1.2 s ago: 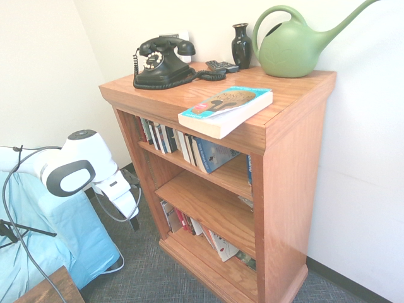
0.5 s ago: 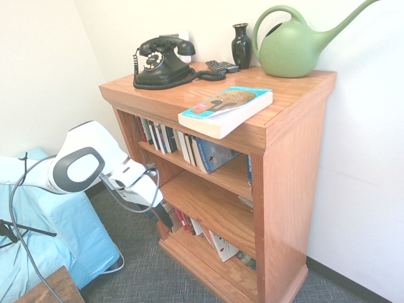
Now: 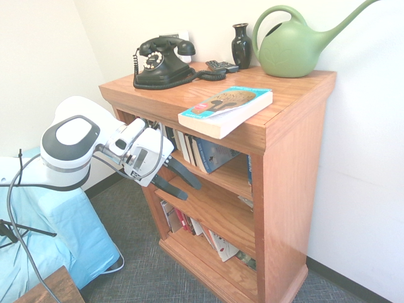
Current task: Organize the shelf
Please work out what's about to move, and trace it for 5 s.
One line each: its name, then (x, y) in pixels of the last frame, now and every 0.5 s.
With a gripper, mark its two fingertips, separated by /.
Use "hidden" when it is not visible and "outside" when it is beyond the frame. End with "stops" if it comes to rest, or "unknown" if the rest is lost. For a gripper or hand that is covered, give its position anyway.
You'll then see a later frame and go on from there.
turquoise and gold paperback book: (227, 108) (227, 108) (227, 108) (227, 108) (227, 108) (227, 107) (227, 106) (223, 104) (206, 109) (174, 137) (169, 177)
gripper: (198, 184)/(186, 194) (203, 139)/(197, 163) (200, 108)/(197, 136) (212, 105)/(208, 132) (221, 110)/(215, 138) (221, 112)/(217, 133) (219, 114)/(217, 123) (216, 114)/(215, 119) (192, 118)/(190, 122) (156, 157)/(155, 159) (156, 193)/(154, 193)

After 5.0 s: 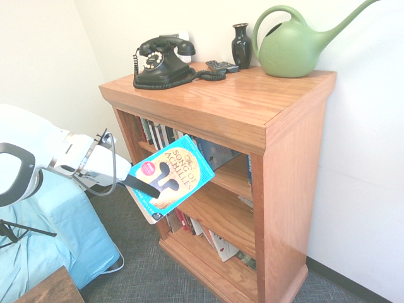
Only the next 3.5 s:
turquoise and gold paperback book: (169, 177) (186, 180) (200, 175) (206, 167) (211, 162) stops
gripper: (156, 193)/(154, 193) (173, 194)/(170, 194) (189, 188)/(186, 187) (199, 175)/(196, 174) (204, 168)/(202, 168) (205, 167)/(202, 167) (206, 167)/(201, 166) (199, 165)/(187, 163)

